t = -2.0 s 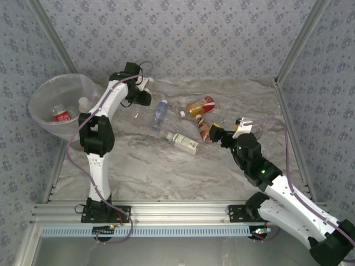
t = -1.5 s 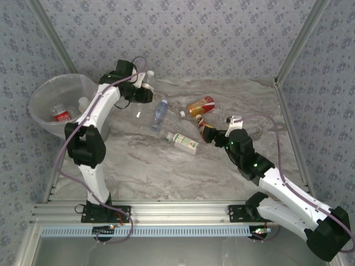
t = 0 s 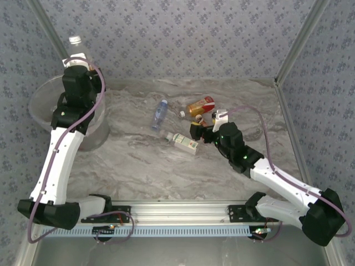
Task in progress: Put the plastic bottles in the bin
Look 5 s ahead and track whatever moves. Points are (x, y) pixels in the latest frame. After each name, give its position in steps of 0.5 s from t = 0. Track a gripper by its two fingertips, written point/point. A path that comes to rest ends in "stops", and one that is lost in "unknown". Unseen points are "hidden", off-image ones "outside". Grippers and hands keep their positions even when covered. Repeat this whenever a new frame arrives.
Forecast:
clear bottle with white cap: (82, 71) (61, 77) (61, 83) (65, 91) hidden hidden (77, 109) hidden hidden hidden hidden
robot's left gripper: (81, 74)/(94, 71) (57, 81)/(68, 76) (59, 89)/(70, 83) (64, 101)/(80, 90) (70, 100)/(87, 86) (77, 94)/(94, 81) (81, 86)/(97, 75) (100, 85)/(116, 79) (102, 89)/(118, 83) stops
robot's right gripper: (193, 123)/(213, 120) (194, 124)/(214, 121) (193, 123)/(212, 120) (192, 123)/(212, 120) (192, 124)/(212, 122) (194, 126)/(214, 124) (206, 135)/(226, 136) (207, 136)/(226, 137) (201, 137)/(219, 138) (200, 141)/(216, 141) (202, 139)/(213, 139)

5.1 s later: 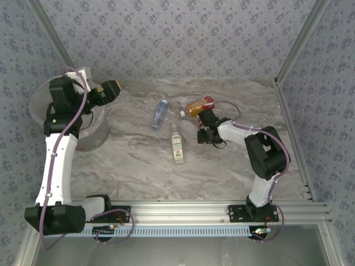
brown coffee bottle: (203, 126) (204, 122) (194, 118) (182, 114) (172, 113) (168, 112) (167, 112) (166, 113) (159, 110) (146, 104) (120, 89)
robot's left gripper: (101, 90)/(117, 84) (115, 92)/(130, 88) (129, 93)/(145, 89) (147, 96)/(160, 92) (159, 96)/(171, 91) (165, 95)/(171, 92) (166, 95)/(170, 93) (163, 96)/(167, 94) (159, 94)/(163, 93) (140, 83)/(146, 81) (107, 67)/(115, 66)
robot's right gripper: (202, 139)/(213, 139) (203, 135)/(215, 135) (196, 131)/(207, 129) (181, 128)/(192, 125) (169, 127)/(180, 122) (165, 123)/(175, 118) (163, 124)/(176, 119) (165, 125)/(184, 116) (172, 126)/(191, 119) (177, 122)/(197, 118) (179, 123)/(199, 120)

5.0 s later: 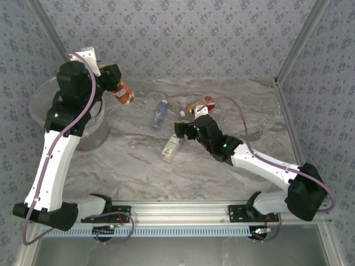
brown coffee bottle: (120, 89) (90, 83) (75, 85) (73, 90) hidden hidden hidden hidden hidden hidden hidden
robot's left gripper: (108, 67)/(116, 66) (71, 59)/(80, 56) (55, 67)/(64, 63) (58, 80)/(65, 76) (69, 102)/(81, 92) (68, 98)/(85, 84) (91, 89)/(114, 80) (130, 95)/(152, 93) (148, 108)/(167, 108) (152, 113)/(169, 116) (152, 113)/(166, 116)
robot's right gripper: (179, 123)/(199, 120) (178, 123)/(198, 121) (178, 124)/(198, 121) (176, 121)/(196, 119) (176, 122)/(196, 120) (176, 122)/(196, 120) (179, 123)/(199, 122) (195, 122)/(215, 124) (208, 125)/(227, 129) (211, 126)/(230, 130) (203, 129)/(222, 126)

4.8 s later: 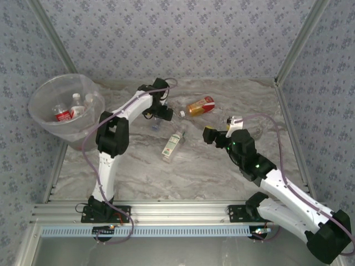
blue water bottle: (160, 115) (160, 115) (160, 115) (160, 115) (159, 113) (159, 109) (157, 102) (150, 93) (137, 84) (106, 68) (83, 73)
robot's left gripper: (151, 115)/(167, 118) (153, 116)/(165, 119) (155, 117)/(165, 119) (156, 116)/(164, 117) (156, 117)/(163, 117) (156, 111)/(164, 111) (157, 102)/(164, 102) (152, 95)/(160, 95) (137, 83)/(146, 83) (103, 66)/(114, 65) (72, 71)/(83, 70)
robot's right gripper: (207, 127)/(227, 127) (201, 130)/(220, 125) (200, 131)/(219, 125) (199, 131)/(218, 126) (197, 132)/(216, 126) (196, 133)/(215, 127) (190, 133)/(208, 126) (184, 129)/(202, 123) (184, 124)/(203, 120) (180, 120)/(200, 116) (179, 119)/(198, 115)

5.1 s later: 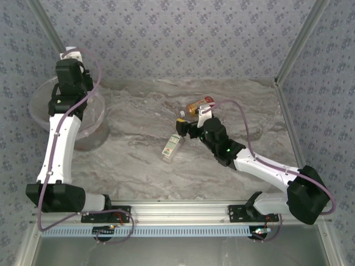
blue water bottle: (79, 75) (68, 84) hidden (78, 110) (78, 110) (78, 110) hidden hidden hidden hidden (78, 110)
clear bottle with green and white label: (173, 145) (173, 145) (173, 145) (173, 145) (173, 145) (173, 145) (173, 145) (173, 145) (174, 144) (168, 137) (161, 129)
robot's left gripper: (70, 74)/(81, 73) (54, 89)/(65, 87) (52, 92)/(69, 90) (46, 91)/(67, 84) (61, 89)/(82, 78) (76, 87)/(96, 77) (103, 87)/(122, 79) (104, 93)/(125, 86) (104, 94)/(125, 87) (122, 98)/(140, 92) (147, 104)/(159, 97)
robot's right gripper: (179, 119)/(199, 115) (179, 118)/(198, 113) (177, 119)/(196, 114) (177, 121)/(196, 116) (183, 118)/(203, 115) (185, 123)/(204, 126) (181, 130)/(200, 136) (166, 146)/(185, 148) (169, 151)/(186, 152) (173, 149)/(183, 146) (158, 137)/(166, 130)

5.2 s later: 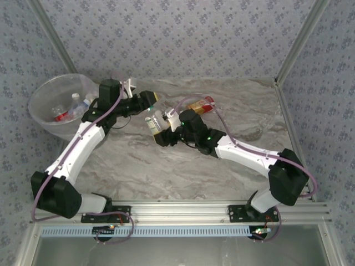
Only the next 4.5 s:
clear bottle with green and white label: (158, 126) (142, 112) (125, 97) (109, 83) hidden hidden (71, 103) (70, 105) (69, 105) hidden
robot's left gripper: (150, 103)/(157, 98) (147, 104)/(151, 101) (144, 105)/(149, 102) (97, 66)/(106, 63) (24, 70)/(34, 65) (32, 84)/(56, 82) (48, 86)/(72, 75) (67, 88)/(87, 75) (68, 86)/(88, 74) (88, 85)/(106, 75)
robot's right gripper: (154, 135)/(163, 128) (150, 133)/(159, 125) (151, 134)/(164, 121) (178, 117)/(196, 110) (187, 112)/(206, 109) (198, 104)/(218, 102) (203, 103)/(219, 109) (202, 96)/(214, 109) (200, 98)/(210, 108) (198, 101)/(207, 108)

